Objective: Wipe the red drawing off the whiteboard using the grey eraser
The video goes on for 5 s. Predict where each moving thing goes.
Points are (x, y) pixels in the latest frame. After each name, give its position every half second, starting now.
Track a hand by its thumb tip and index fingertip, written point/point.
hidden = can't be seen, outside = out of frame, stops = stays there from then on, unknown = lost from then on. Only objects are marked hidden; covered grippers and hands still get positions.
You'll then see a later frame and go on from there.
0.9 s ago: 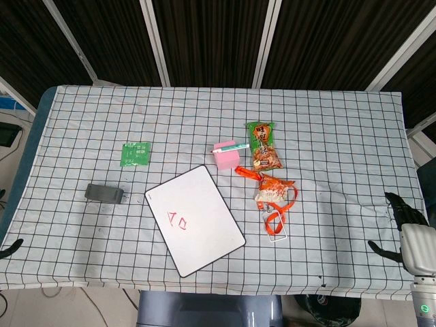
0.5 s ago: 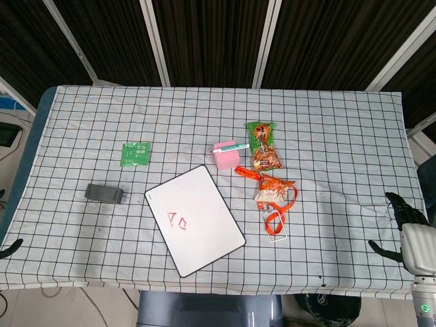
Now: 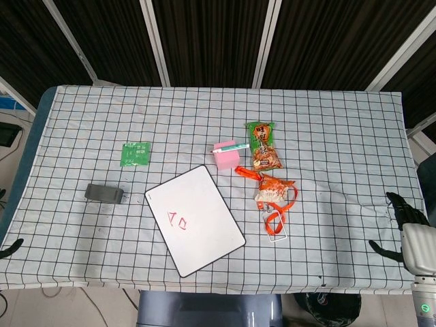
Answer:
grey eraser: (104, 193) (104, 193) (104, 193) (104, 193) (104, 193) (104, 193) (105, 193) (105, 193) (106, 193) (118, 188) (150, 191)
left robot hand: (22, 240)/(0, 196) (47, 235)/(44, 185) (73, 212)/(83, 169) (88, 207)/(102, 169) (96, 204)/(110, 175) (100, 204)/(113, 180) (101, 202)/(111, 182) (101, 202)/(111, 182) (102, 202)/(112, 182) (113, 196)/(123, 178) (144, 198)/(158, 181)

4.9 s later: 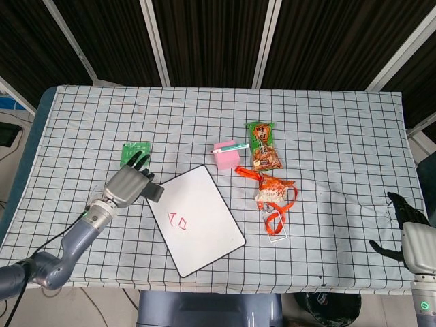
grey eraser: (145, 188) (171, 202) (176, 204) (177, 215) (177, 221) (178, 224) (181, 211) (166, 192) (125, 185) (97, 187) (101, 191)
left robot hand: (139, 196)/(153, 178) (166, 210)/(181, 193) (170, 211)/(185, 194) (171, 221)/(187, 205) (171, 228)/(188, 212) (172, 230)/(190, 216) (175, 218)/(193, 203) (161, 199)/(176, 182) (121, 193)/(134, 173) (93, 196)/(104, 174) (95, 200)/(108, 175)

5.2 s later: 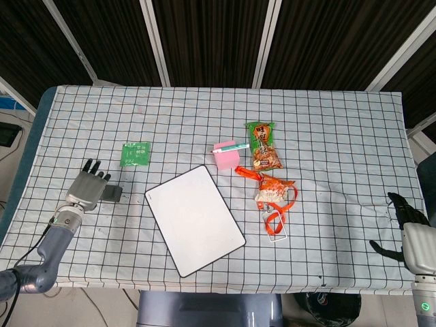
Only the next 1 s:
left robot hand: (96, 202)/(110, 176) (99, 200)/(114, 159) (75, 218)/(83, 170)

